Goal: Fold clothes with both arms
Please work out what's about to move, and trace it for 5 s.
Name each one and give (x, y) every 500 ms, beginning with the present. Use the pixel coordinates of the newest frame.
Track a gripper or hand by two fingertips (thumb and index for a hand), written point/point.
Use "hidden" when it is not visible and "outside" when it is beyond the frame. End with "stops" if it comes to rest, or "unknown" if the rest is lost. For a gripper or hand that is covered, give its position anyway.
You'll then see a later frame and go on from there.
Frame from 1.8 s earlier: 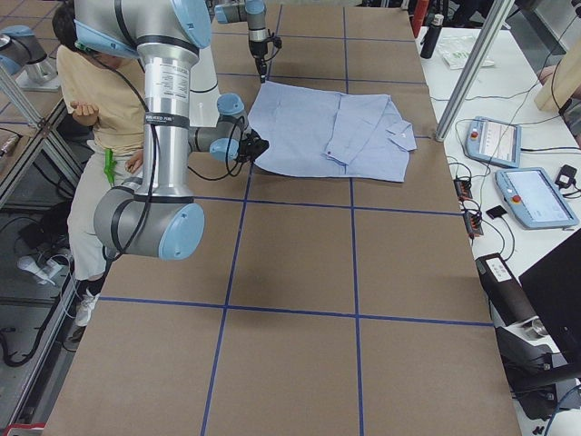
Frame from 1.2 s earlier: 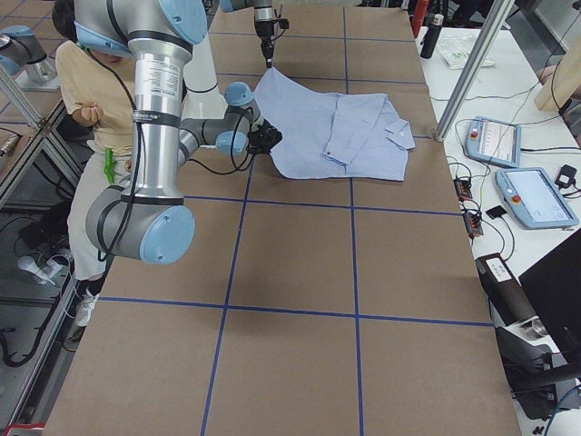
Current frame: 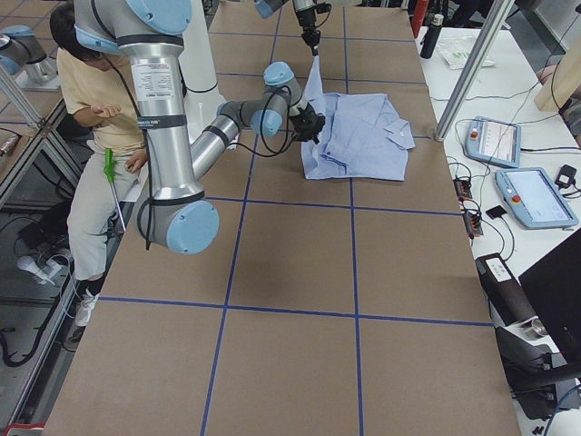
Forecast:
light blue shirt: (353, 134) (356, 134) (361, 134) (364, 135) (366, 135) (367, 136) (367, 136) (367, 136) (367, 136) (367, 136) (362, 138)
hand on the left: (105, 104)/(120, 109) (103, 98)/(117, 105) (101, 102)/(114, 107) (99, 106)/(110, 110) (97, 109)/(105, 115) (98, 109)/(106, 116) (102, 109)/(110, 116) (104, 108)/(113, 115) stops
hand on the right: (127, 161)/(127, 170) (127, 161)/(127, 170) (128, 160)/(129, 169) (125, 149)/(122, 157) (121, 134)/(114, 142) (120, 123)/(111, 130) (122, 113)/(111, 120) (122, 106)/(110, 113) (122, 104)/(107, 112) (121, 101)/(106, 108) (121, 100)/(106, 106)
robot's left gripper: (319, 58)/(319, 58) (341, 66)/(342, 66) (361, 72)/(361, 72) (376, 78)/(376, 78) (381, 78)/(381, 78) (385, 81)/(386, 81) (386, 83)/(388, 83) (388, 80)/(392, 79) stops
robot's right gripper: (320, 140)/(320, 140) (338, 139)/(338, 140) (364, 151)/(364, 151) (381, 163)/(381, 163) (390, 171)/(390, 172) (392, 172)/(391, 172) (395, 169)/(391, 173) (390, 156)/(376, 167) (347, 158)/(332, 170) (337, 167)/(323, 179) (335, 169)/(325, 177)

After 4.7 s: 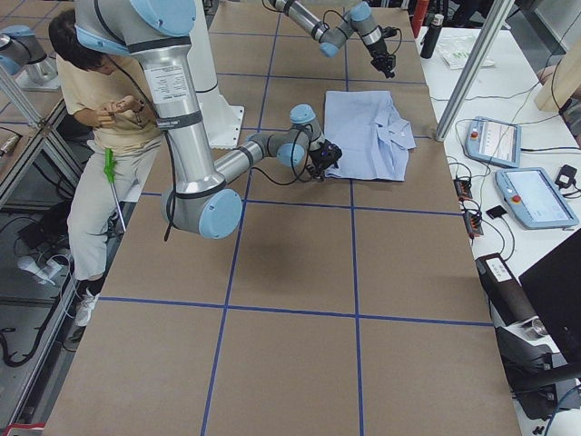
light blue shirt: (367, 136) (359, 139) (352, 141) (325, 148) (297, 155) stops
hand on the left: (106, 109)/(115, 116) (106, 109)/(116, 117) (106, 109)/(116, 118) (107, 109)/(117, 118) (107, 109)/(117, 119) (107, 110)/(116, 119) (107, 110)/(116, 119) (106, 109)/(115, 117) (102, 95)/(112, 102) (99, 85)/(109, 91) (101, 95)/(110, 103)
hand on the right: (121, 100)/(106, 106) (121, 100)/(107, 107) (121, 100)/(107, 107) (122, 99)/(108, 108) (121, 97)/(108, 108) (118, 94)/(107, 107) (116, 95)/(107, 108) (115, 99)/(107, 110) (119, 106)/(111, 115) (121, 112)/(114, 120) (120, 115)/(112, 122)
robot's left gripper: (389, 78)/(393, 77) (389, 77)/(393, 77) (389, 77)/(393, 76) (386, 77)/(390, 77) (375, 75)/(379, 75) (353, 77)/(357, 76) (316, 95)/(322, 95) (306, 103)/(311, 104) stops
robot's right gripper: (336, 168)/(323, 179) (332, 170)/(328, 174) (318, 166)/(318, 167) (266, 160)/(266, 160) (218, 151)/(215, 154) (250, 132)/(237, 143) (308, 127)/(292, 144) (325, 133)/(310, 151) stops

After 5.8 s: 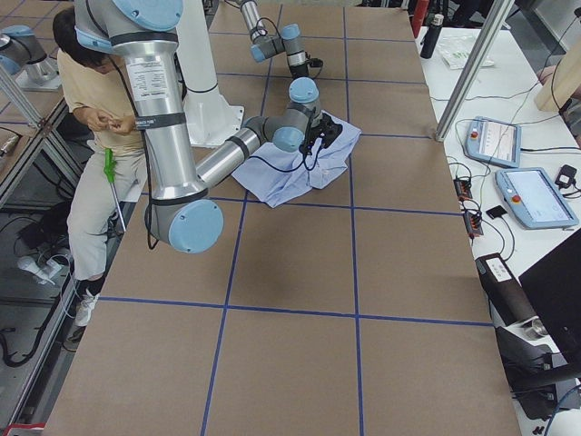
light blue shirt: (294, 155) (294, 155) (299, 153) (312, 147) (319, 143) (324, 140) (329, 137) stops
hand on the left: (103, 112)/(111, 122) (96, 113)/(104, 124) (91, 114)/(100, 125) (92, 114)/(102, 125) (91, 113)/(102, 124) (91, 113)/(101, 124) (90, 113)/(100, 124) (88, 113)/(96, 124) (85, 114)/(91, 124) (86, 114)/(93, 124) (88, 114)/(96, 125)
robot's left gripper: (306, 105)/(311, 106) (306, 106)/(311, 107) (309, 106)/(310, 106) (328, 100)/(328, 100) (370, 99)/(370, 99) (385, 102)/(386, 103) (381, 91)/(385, 91) (374, 78)/(378, 78) stops
robot's right gripper: (326, 136)/(311, 153) (326, 136)/(311, 153) (326, 135)/(311, 152) (326, 134)/(311, 151) (326, 134)/(311, 151) (326, 124)/(312, 141) (311, 121)/(299, 138) (299, 130)/(289, 146) (294, 138)/(279, 152) (284, 143)/(268, 155) (281, 149)/(266, 159)

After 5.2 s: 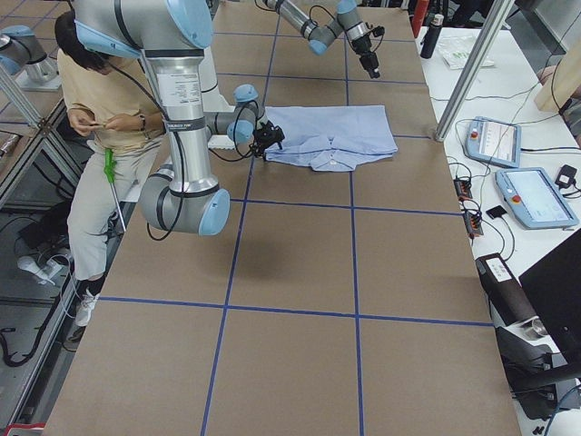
hand on the left: (88, 114)/(97, 125) (88, 115)/(97, 126) (88, 115)/(98, 126) (89, 115)/(99, 126) (94, 115)/(105, 125) (95, 116)/(105, 126) (96, 119)/(105, 129) (95, 126)/(101, 137) (108, 127)/(115, 140) (117, 125)/(124, 136) (119, 119)/(127, 124)
hand on the right: (113, 117)/(103, 124) (113, 117)/(103, 124) (113, 117)/(103, 124) (113, 117)/(103, 125) (113, 118)/(103, 126) (115, 120)/(105, 127) (117, 122)/(108, 130) (121, 130)/(113, 138) (124, 132)/(116, 143) (125, 130)/(116, 143) (123, 123)/(112, 138)
robot's left gripper: (374, 78)/(378, 78) (374, 78)/(378, 78) (374, 78)/(378, 78) (374, 78)/(378, 78) (374, 78)/(378, 77) (372, 75)/(376, 74) (335, 74)/(340, 71) (290, 91)/(297, 88) (270, 105)/(276, 104) (264, 108)/(269, 108) (261, 109)/(266, 109)
robot's right gripper: (281, 149)/(266, 160) (278, 149)/(264, 159) (277, 151)/(265, 159) (276, 151)/(266, 158) (273, 152)/(270, 154) (270, 149)/(270, 149) (265, 147)/(265, 147) stops

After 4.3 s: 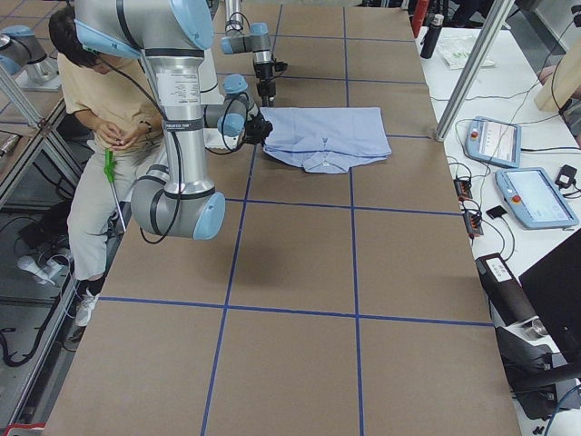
light blue shirt: (326, 138) (326, 138) (326, 138) (326, 138) (327, 138) (328, 137) (336, 137) (345, 137) (355, 137) (364, 136) (365, 136)
hand on the left: (116, 128)/(123, 142) (118, 122)/(126, 129) (120, 116)/(129, 117) (120, 111)/(130, 108) (118, 108)/(128, 104) (116, 105)/(126, 99) (109, 109)/(119, 102) (111, 110)/(121, 102) (112, 110)/(124, 102) (114, 111)/(127, 102) (111, 106)/(119, 99)
hand on the right: (126, 134)/(117, 145) (124, 126)/(113, 140) (122, 118)/(110, 135) (121, 112)/(108, 129) (121, 106)/(107, 122) (121, 101)/(107, 115) (114, 95)/(99, 113) (117, 96)/(100, 113) (122, 97)/(101, 114) (126, 99)/(103, 115) (123, 93)/(107, 105)
robot's left gripper: (266, 107)/(271, 107) (262, 109)/(267, 109) (262, 110)/(265, 110) (263, 109)/(263, 109) (261, 91)/(261, 91) (295, 85)/(295, 85) (336, 84)/(336, 84) (357, 86)/(357, 86) (367, 92)/(368, 92) (376, 96)/(377, 96) (381, 98)/(382, 98)
robot's right gripper: (265, 146)/(264, 146) (264, 146)/(264, 146) (264, 145)/(264, 146) (264, 145)/(264, 145) (263, 135)/(262, 135) (290, 130)/(289, 131) (329, 134)/(329, 134) (355, 136)/(355, 137) (366, 143)/(365, 143) (376, 146)/(376, 146) (390, 140)/(383, 145)

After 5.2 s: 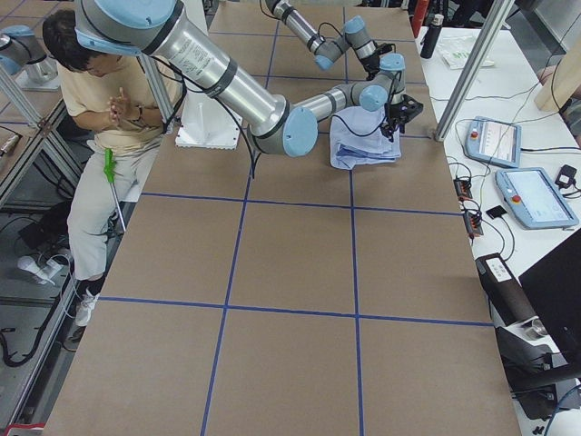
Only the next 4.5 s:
hand on the left: (110, 104)/(114, 98) (106, 99)/(109, 93) (102, 95)/(103, 88) (98, 93)/(97, 86) (93, 99)/(88, 90) (92, 100)/(89, 92) (94, 100)/(91, 92) (103, 98)/(99, 90) (109, 97)/(107, 90) (111, 98)/(114, 91)
hand on the right: (122, 89)/(109, 100) (118, 87)/(105, 95) (114, 84)/(101, 89) (109, 84)/(96, 85) (101, 88)/(88, 84) (100, 90)/(88, 88) (101, 91)/(89, 91) (109, 87)/(98, 89) (114, 87)/(103, 91) (118, 90)/(106, 96)
robot's left gripper: (385, 95)/(387, 94) (387, 89)/(394, 88) (389, 85)/(396, 83) (389, 79)/(396, 77) (389, 78)/(396, 75) (388, 78)/(395, 75) (387, 79)/(395, 76) stops
robot's right gripper: (401, 133)/(391, 141) (404, 125)/(393, 135) (387, 126)/(376, 136) (384, 130)/(374, 141) (391, 140)/(380, 151) (396, 147)/(385, 159) (392, 148)/(382, 159) (387, 146)/(378, 156) (378, 152)/(378, 152) (387, 146)/(387, 146)

